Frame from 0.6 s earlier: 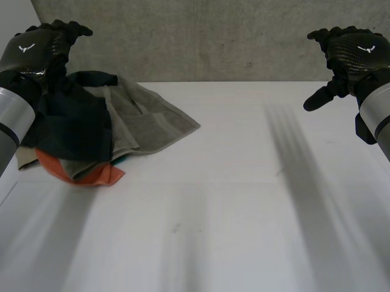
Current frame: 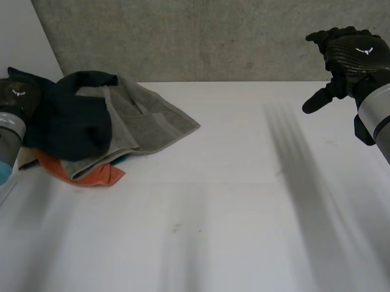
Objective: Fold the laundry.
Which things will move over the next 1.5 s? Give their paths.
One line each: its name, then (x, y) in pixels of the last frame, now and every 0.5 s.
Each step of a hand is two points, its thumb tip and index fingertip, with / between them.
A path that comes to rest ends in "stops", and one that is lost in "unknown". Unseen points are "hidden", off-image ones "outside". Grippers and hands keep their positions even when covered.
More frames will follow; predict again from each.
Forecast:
dark green towel: (63, 114) (58, 104) stops
left robot hand: (40, 108)/(38, 91) (75, 90)/(78, 54) (157, 102)/(162, 38) (70, 111)/(74, 80)
right robot hand: (303, 110)/(306, 39) (310, 104)/(313, 31) (316, 97)/(318, 20) (304, 113)/(302, 42)

